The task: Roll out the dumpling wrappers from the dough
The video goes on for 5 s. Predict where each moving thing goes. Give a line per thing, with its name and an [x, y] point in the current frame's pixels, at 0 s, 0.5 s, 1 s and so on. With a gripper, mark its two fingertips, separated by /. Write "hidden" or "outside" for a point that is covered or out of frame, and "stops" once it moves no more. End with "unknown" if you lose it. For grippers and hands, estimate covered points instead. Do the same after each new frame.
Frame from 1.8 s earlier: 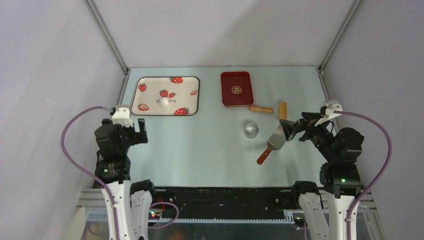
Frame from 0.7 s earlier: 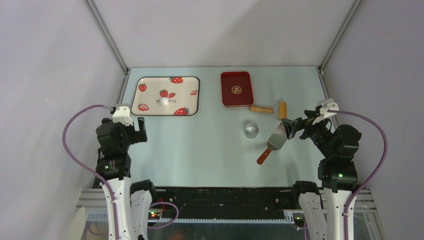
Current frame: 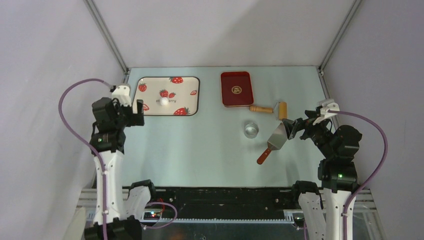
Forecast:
strawberry-patterned tray: [166, 96] [166, 96] [166, 96] [166, 96] [166, 96] [166, 96] [166, 96] [166, 96] [166, 97] [177, 106] [187, 117]
robot's left gripper: [120, 111]/[142, 112] [149, 102]/[167, 111] [170, 103]/[183, 115] [176, 110]/[184, 121] [178, 115]/[185, 124] [181, 117]/[184, 122] [182, 116]/[185, 121] [184, 114]/[186, 119] [188, 117]/[190, 121] [194, 125]/[195, 129] [211, 145]/[214, 151]

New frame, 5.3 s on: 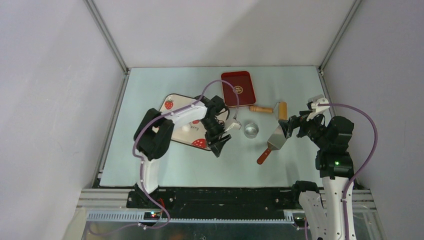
strawberry-patterned tray: [191, 123] [190, 123] [191, 124] [191, 124] [192, 124] [195, 124] [198, 125] [199, 125] [199, 125] [199, 126] [200, 132]
white dough ball: [186, 127] [186, 127] [187, 128] [188, 129] [189, 130] [193, 131] [196, 131] [198, 132] [198, 132] [198, 132] [199, 139]
robot's left gripper: [216, 148]/[219, 156] [189, 105]/[199, 114] [147, 110]/[157, 109] [152, 120]/[158, 119] [156, 132]/[159, 132] [157, 141]/[160, 141] [162, 145]/[165, 145] [155, 143]/[163, 144] [157, 132]/[165, 133] [162, 130]/[165, 130] [166, 130]/[167, 130]
robot's right gripper: [279, 120]/[298, 112] [279, 120]/[298, 112] [279, 120]/[298, 112] [279, 120]/[298, 112] [279, 120]/[298, 112] [276, 121]/[293, 112] [271, 122]/[287, 111] [268, 106]/[280, 92] [262, 108]/[273, 95] [265, 108]/[277, 98] [263, 112]/[275, 101]

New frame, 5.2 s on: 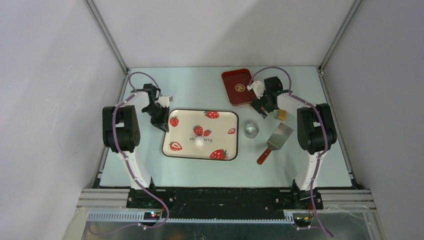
strawberry-patterned tray: [201, 135] [205, 140] stops
white dough ball: [199, 141] [204, 147] stops
wooden dough roller: [272, 109] [272, 109] [272, 111] [272, 112] [275, 101] [264, 83] [248, 86] [241, 105] [237, 116] stops
metal spatula with wooden handle: [276, 142] [276, 142] [276, 142] [273, 148] [271, 153] stops
robot's left gripper: [167, 131]/[168, 131] [170, 137]/[174, 137] [169, 143]/[176, 143] [172, 146]/[181, 147] [163, 123]/[176, 124] [187, 93]/[196, 101] [228, 104]/[229, 108] [231, 105]/[234, 110] [211, 96]/[216, 101] [223, 106]/[226, 109] [226, 110]/[230, 113]
robot's right gripper: [263, 114]/[274, 103] [264, 114]/[272, 105] [265, 115]/[272, 108] [267, 114]/[270, 111] [271, 112]/[273, 109] [263, 68]/[267, 65] [242, 88]/[243, 87] [239, 101]/[240, 97] [232, 119]/[233, 115] [230, 123]/[231, 118] [230, 114]/[233, 110]

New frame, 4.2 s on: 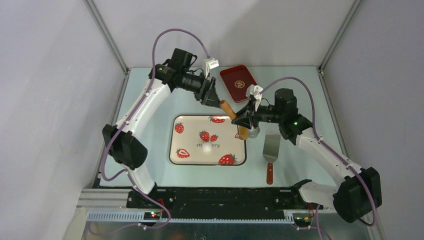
wooden dough roller: [236, 121] [236, 119] [235, 116] [236, 116] [236, 117] [236, 119] [243, 112] [248, 107] [247, 115] [248, 110] [249, 107]
robot's left gripper: [218, 101]/[222, 106] [224, 106]/[227, 109] [231, 114]/[234, 118] [223, 106]/[227, 110] [222, 100]/[227, 104] [229, 109]/[234, 113] [225, 107]/[231, 112] [242, 123]/[243, 124] [242, 122]/[246, 121] [240, 111]/[243, 114] [247, 103]/[248, 111]
robot's right gripper: [232, 121]/[233, 116] [229, 120]/[231, 116] [231, 113]/[233, 109] [233, 113]/[235, 108] [233, 116]/[235, 112] [232, 117]/[234, 113] [239, 112]/[241, 108] [245, 106]/[246, 101] [244, 116]/[245, 111] [246, 108]/[247, 104] [248, 101]/[249, 99]

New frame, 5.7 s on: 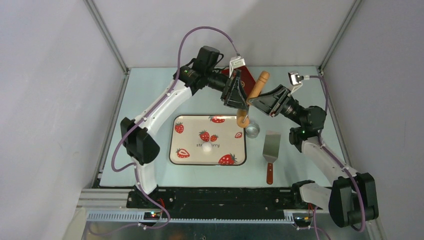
wooden dough roller: [250, 102] [251, 102] [252, 106] [255, 116] [257, 123] [255, 123] [255, 120] [248, 111] [254, 116] stops
robot's left gripper: [250, 103]/[249, 110] [252, 109]/[252, 109] [252, 114]/[252, 115] [250, 119]/[250, 119] [251, 127]/[251, 127] [250, 127]/[251, 127] [232, 104]/[232, 112] [220, 109]/[225, 118] [234, 114]/[237, 123] [236, 113]/[237, 122] [239, 115]/[241, 123]
robot's right gripper: [248, 99]/[248, 98] [250, 99]/[249, 98] [250, 105]/[249, 103] [246, 111]/[246, 105] [244, 108]/[245, 104] [243, 109]/[245, 105] [242, 107]/[244, 103] [243, 90]/[246, 89] [242, 97]/[243, 95] [245, 95]/[246, 93] [242, 99]/[243, 96]

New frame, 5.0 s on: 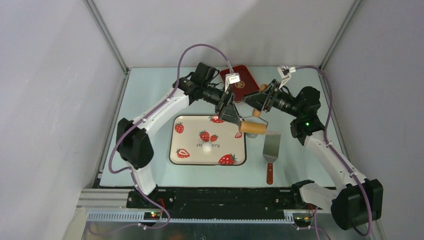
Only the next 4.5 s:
wooden dough roller: [255, 116] [244, 114] [233, 112] [223, 114] [214, 114] [212, 116] [211, 118] [213, 118] [218, 115] [218, 112]
robot's left gripper: [239, 115]/[241, 123] [235, 111]/[238, 118] [175, 104]/[187, 109] [164, 116]/[178, 120] [164, 120]/[177, 124] [174, 101]/[182, 107] [205, 103]/[209, 112] [211, 109]/[215, 117] [216, 116]/[216, 116] [216, 113]/[216, 113]
robot's right gripper: [242, 99]/[243, 96] [242, 99]/[243, 96] [223, 98]/[224, 96] [205, 116]/[206, 112] [205, 102]/[206, 100] [207, 93]/[206, 93] [202, 102]/[201, 103] [205, 100]/[203, 101] [208, 99]/[207, 99] [207, 96]/[205, 96]

